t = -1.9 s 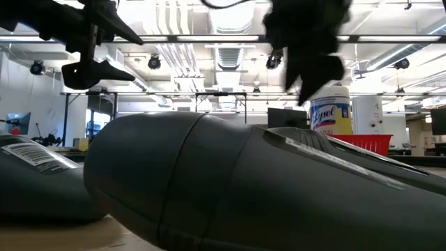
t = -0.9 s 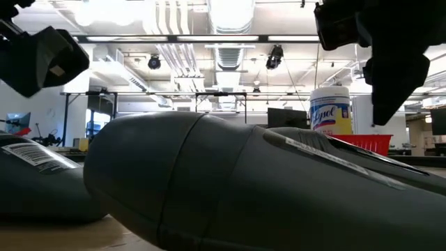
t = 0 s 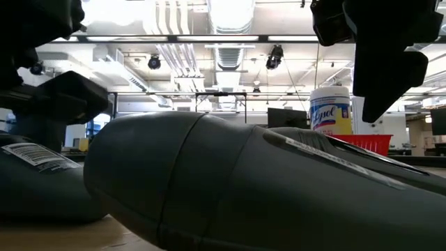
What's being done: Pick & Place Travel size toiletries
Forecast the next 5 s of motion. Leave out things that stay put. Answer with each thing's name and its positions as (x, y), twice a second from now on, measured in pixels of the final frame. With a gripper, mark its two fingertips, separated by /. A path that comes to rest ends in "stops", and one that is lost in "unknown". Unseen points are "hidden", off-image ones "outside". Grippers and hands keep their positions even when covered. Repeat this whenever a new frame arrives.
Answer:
gray travel-size bottle: (31, 178) (40, 168) (143, 33) (168, 22) (194, 6) (202, 9) (208, 11) (209, 12) (217, 48) (297, 69) (287, 91)
robot's left gripper: (42, 200)/outside (61, 191)/outside (137, 63)/(123, 46) (167, 49)/(161, 34) (196, 34)/(193, 17) (209, 41)/(211, 27) (209, 42)/(210, 27) (208, 43)/(208, 25) (199, 59)/(201, 35) (167, 65)/(171, 45) (166, 66)/(174, 44)
robot's right gripper: (361, 96)/(370, 121) (321, 74)/(341, 111) (236, 8)/(252, 64) outside/(226, 46) outside/(221, 46) outside/(221, 39) outside/(222, 38) (215, 5)/(221, 33) (220, 34)/(228, 57) (289, 68)/(299, 77) (288, 89)/(297, 90)

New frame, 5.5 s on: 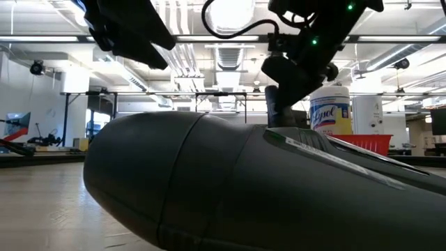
gray travel-size bottle: (278, 113) (280, 122) (281, 131) (282, 132) (282, 132) (281, 132) (282, 131) (279, 124) (278, 126) (283, 137) hidden
robot's left gripper: (165, 67)/(173, 48) (165, 69)/(174, 50) (164, 69)/(174, 50) (164, 69)/(175, 48) (165, 69)/(176, 48) (169, 72)/(182, 53) (168, 73)/(182, 54) (166, 77)/(179, 59) stops
robot's right gripper: (278, 109)/(285, 107) (282, 121)/(293, 118) (304, 120)/(313, 126) (289, 95)/(299, 100) (278, 104)/(294, 112) (281, 115)/(290, 119) (278, 117)/(282, 118) (275, 104)/(277, 104) (275, 109)/(277, 107) (275, 117)/(279, 114) (284, 125)/(292, 126)

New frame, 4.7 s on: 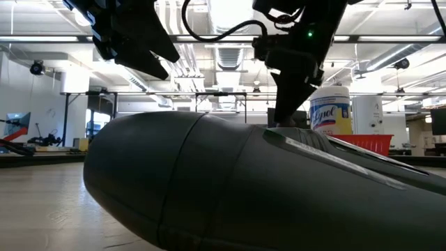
gray travel-size bottle: (355, 167) (355, 167) (355, 167) (355, 167) (355, 167) (352, 167) (339, 147) (296, 74) (273, 105) (275, 134) (273, 143)
robot's left gripper: (166, 77)/(178, 60) (165, 78)/(176, 61) (162, 81)/(165, 62) (148, 93)/(136, 70) (134, 93)/(116, 60) (134, 94)/(118, 60) (135, 94)/(122, 59) (145, 89)/(142, 63) (150, 86)/(157, 60) (153, 85)/(163, 62) (154, 85)/(164, 63)
robot's right gripper: (278, 121)/(284, 119) (279, 119)/(290, 118) (306, 99)/(313, 112) (366, 36)/(336, 85) (430, 91)/(348, 127) (398, 184)/(329, 172) (336, 210)/(303, 192) (308, 79)/(288, 76) (285, 113)/(266, 105) (295, 134)/(274, 127) (291, 131)/(265, 118)

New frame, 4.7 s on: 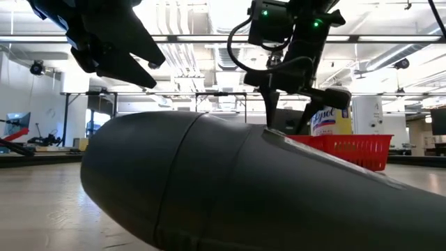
gray travel-size bottle: (263, 190) (263, 190) (263, 190) (263, 190) (263, 190) (268, 167) (276, 129) (284, 91) (286, 84) (283, 98) (280, 112)
robot's left gripper: (154, 85)/(164, 63) (153, 86)/(161, 63) (173, 69)/(150, 24) (218, 65)/outside (244, 125)/(207, 32) (222, 215)/(212, 233) (284, 127)/(324, 101) (290, 74)/(317, 54) (278, 91)/(297, 76) (274, 101)/(291, 86) (275, 124)/(290, 107)
robot's right gripper: (296, 136)/(270, 127) (285, 119)/(264, 103) (340, 77)/(332, 80) (422, 56)/(410, 69) outside/(427, 65) outside/(433, 64) (442, 24)/(444, 38) (432, 14)/(441, 33) (407, 22)/(423, 41) (396, 43)/(412, 59) (395, 44)/(409, 59)

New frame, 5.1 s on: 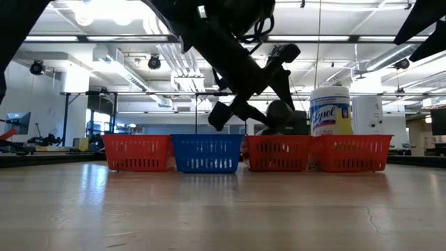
gray travel-size bottle: (279, 114) (289, 127) stops
robot's left gripper: (272, 125)/(288, 109) (268, 129)/(289, 107) (278, 105)/(302, 81) (336, 14)/outside (311, 4)/outside (202, 30)/outside (144, 56)/(143, 29) (136, 70)/(136, 43) (130, 65)/(128, 38) (118, 44)/(111, 15) (113, 62)/(92, 45)
robot's right gripper: (395, 44)/(410, 59) (394, 43)/(410, 60) (395, 43)/(410, 59) (389, 13)/(388, 40) outside/(354, 19) (347, 3)/(356, 18) (357, 12)/(368, 25) stops

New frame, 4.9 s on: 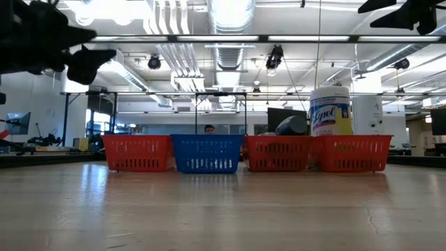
robot's left gripper: (116, 58)/(98, 41) (112, 69)/(93, 58) (114, 70)/(97, 59) stops
robot's right gripper: (357, 12)/(368, 25) (358, 13)/(367, 24) (358, 13)/(367, 23) (357, 12)/(368, 24) (355, 19)/(369, 29) (347, 66)/(367, 81) (362, 85)/(384, 97) (367, 90)/(388, 92) (381, 90)/(401, 92) (343, 53)/(340, 65) (354, 60)/(342, 71)

